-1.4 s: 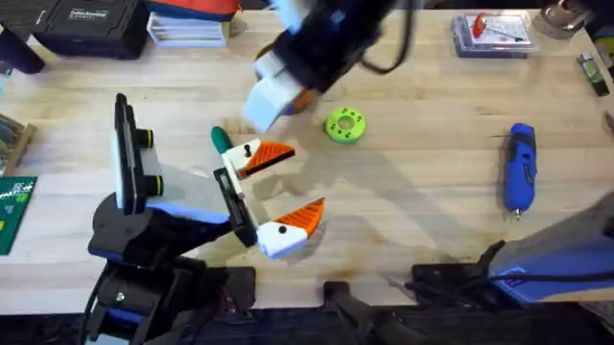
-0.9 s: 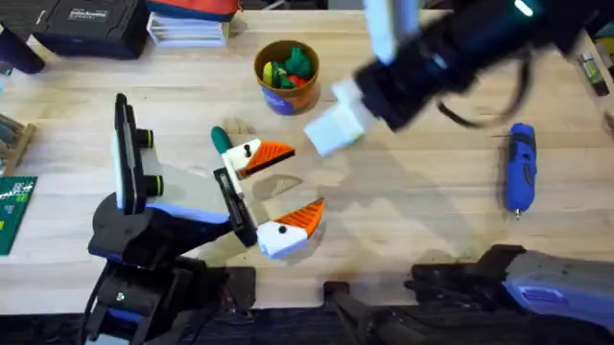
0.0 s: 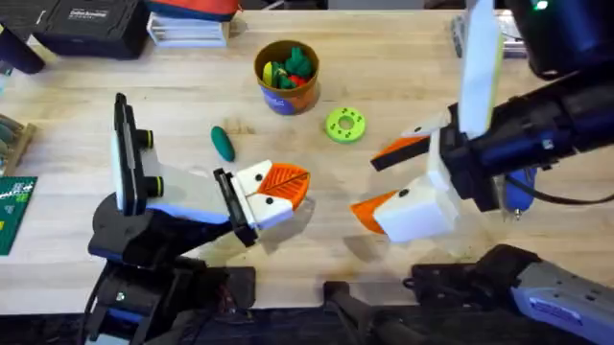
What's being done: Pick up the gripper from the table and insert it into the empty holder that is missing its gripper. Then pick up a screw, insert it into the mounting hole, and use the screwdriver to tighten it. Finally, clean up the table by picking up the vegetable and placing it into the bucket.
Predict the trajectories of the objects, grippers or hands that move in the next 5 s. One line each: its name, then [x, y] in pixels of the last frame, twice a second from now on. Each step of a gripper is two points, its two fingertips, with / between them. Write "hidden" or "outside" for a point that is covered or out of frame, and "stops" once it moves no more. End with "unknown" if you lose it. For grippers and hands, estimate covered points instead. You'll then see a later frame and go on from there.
blue electric screwdriver: [520, 169] [520, 169] [520, 169] [520, 169] [520, 169] [520, 169] [520, 169] [520, 169] [522, 175] [569, 138] [585, 115]
right gripper: [351, 206]/[372, 163] [411, 175]/[451, 152] [471, 144]/[530, 141] [521, 120]/[595, 132] [517, 127]/[587, 137] [523, 138]/[578, 152] [511, 144]/[558, 156] [500, 149]/[537, 159] [507, 156]/[538, 167] [570, 104]/[597, 118] outside

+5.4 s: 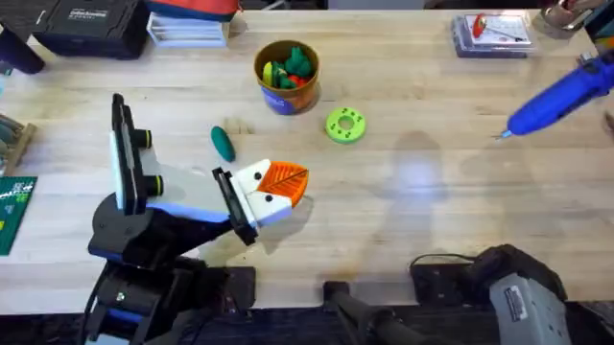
blue electric screwdriver: [576, 90] [513, 70] [455, 59] [370, 63] [288, 67] [231, 75] [224, 75] [224, 78] stops
right gripper: outside [537, 15]/[556, 13] [470, 11]/[489, 2] [363, 32]/[382, 16] [263, 57]/[281, 34] [206, 94]/[220, 63] [200, 92]/[215, 61] stops

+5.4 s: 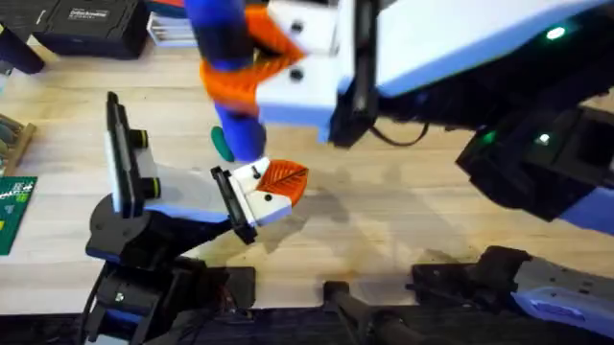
blue electric screwdriver: [225, 59] hidden hidden hidden [414, 96] stops
green toy cucumber: [223, 144] [223, 144] [223, 144] [223, 144] [223, 144] [223, 144] [223, 144] [223, 144] [222, 143] [221, 124] [230, 64]
left gripper: [307, 167]/[308, 170] [307, 167]/[308, 170] [307, 168]/[308, 171] [305, 167]/[309, 173] [294, 151]/[320, 190] [254, 127]/[299, 153] [222, 112]/[281, 113] [205, 134]/[265, 118] [198, 155]/[248, 133] [213, 131]/[234, 123] [218, 70]/[246, 59]
right gripper: [201, 69]/[216, 42] [312, 69]/[323, 44] [399, 75]/[407, 52] [390, 105]/[398, 84] [393, 102]/[401, 80] [393, 100]/[401, 80] [389, 99]/[396, 82] stops

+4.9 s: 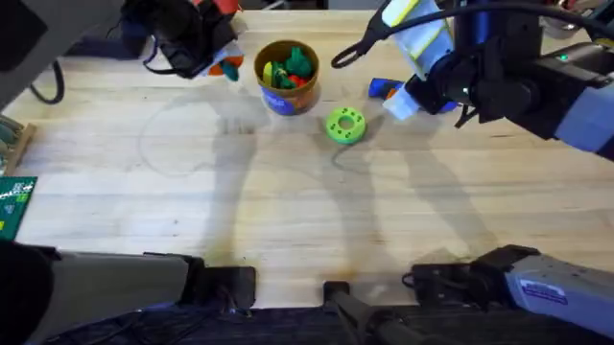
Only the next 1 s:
green toy cucumber: [225, 64] [249, 62] [273, 60]
left gripper: [215, 71]/[240, 61] [229, 68]/[271, 51] [244, 65]/[302, 40]

